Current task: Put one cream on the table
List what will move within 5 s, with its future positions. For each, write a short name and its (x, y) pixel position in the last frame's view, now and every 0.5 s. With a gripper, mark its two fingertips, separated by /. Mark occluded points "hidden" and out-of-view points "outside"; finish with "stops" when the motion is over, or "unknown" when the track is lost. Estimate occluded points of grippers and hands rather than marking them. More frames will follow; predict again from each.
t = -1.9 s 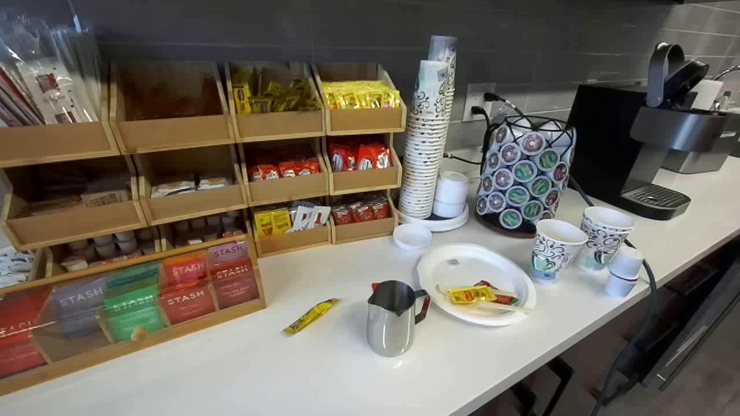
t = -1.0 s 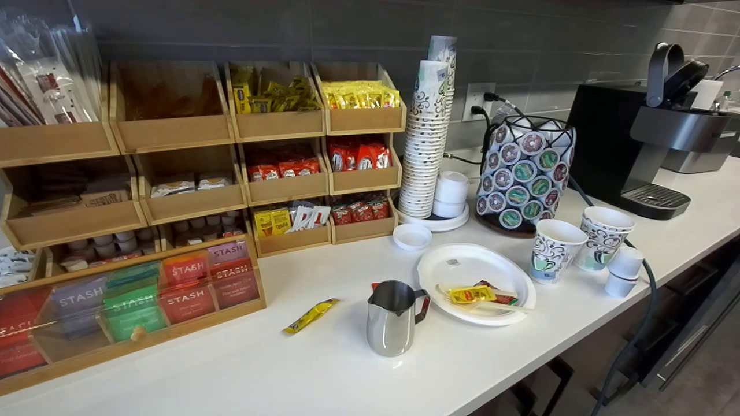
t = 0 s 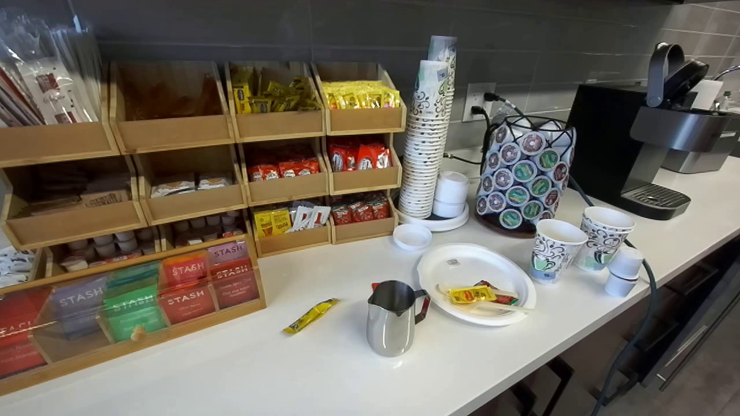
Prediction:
gripper: outside outside outside outside (664, 104)/(620, 92) (634, 135)/(597, 123) (627, 123)/(581, 112) (631, 125)/(578, 120) (619, 130)/(564, 124) (566, 136)/(518, 131) (561, 140)/(515, 137)

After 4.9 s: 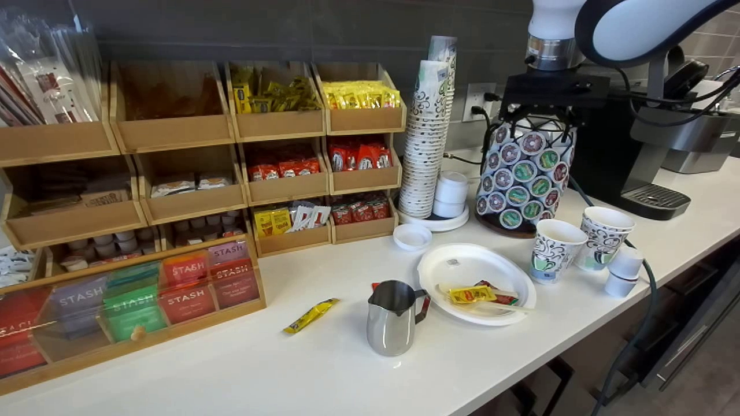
small creamer pod with brown lid: (532, 143) (532, 143) (532, 143) (532, 143) (531, 143) (528, 142) (525, 138) (534, 135) (583, 167) (632, 195) (655, 197)
gripper: (562, 138)/(515, 135) (562, 141)/(516, 138) (557, 146)/(515, 142) (551, 144)/(511, 139) (550, 147)/(513, 141) (539, 148)/(515, 144) (536, 145)/(513, 142) (537, 135)/(512, 130) (593, 180)/(566, 169) (628, 202)/(602, 188) (669, 205)/(644, 190)

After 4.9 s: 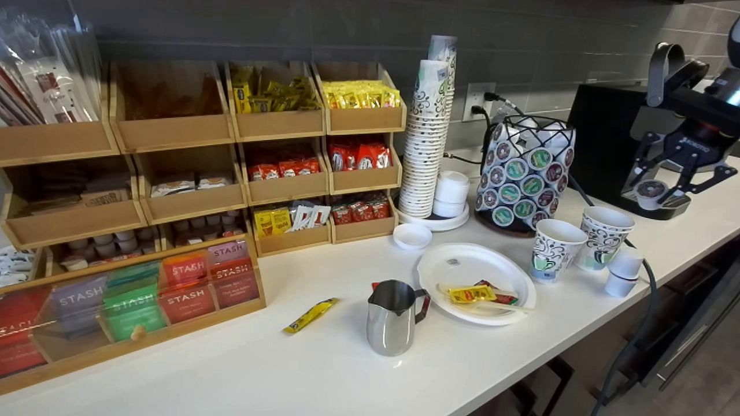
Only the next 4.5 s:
small creamer pod with brown lid: (651, 194) (681, 212) (693, 223) (677, 224) (661, 225) (641, 211) (630, 210) (627, 215) hidden hidden
gripper: (656, 202)/(631, 188) (715, 232)/(691, 216) (693, 232)/(675, 216) (663, 239)/(656, 227) (659, 227)/(657, 216) (635, 204)/(639, 196) (623, 211)/(629, 202) (619, 216)/(626, 205) (634, 217)/(643, 199) (705, 193)/(702, 168)

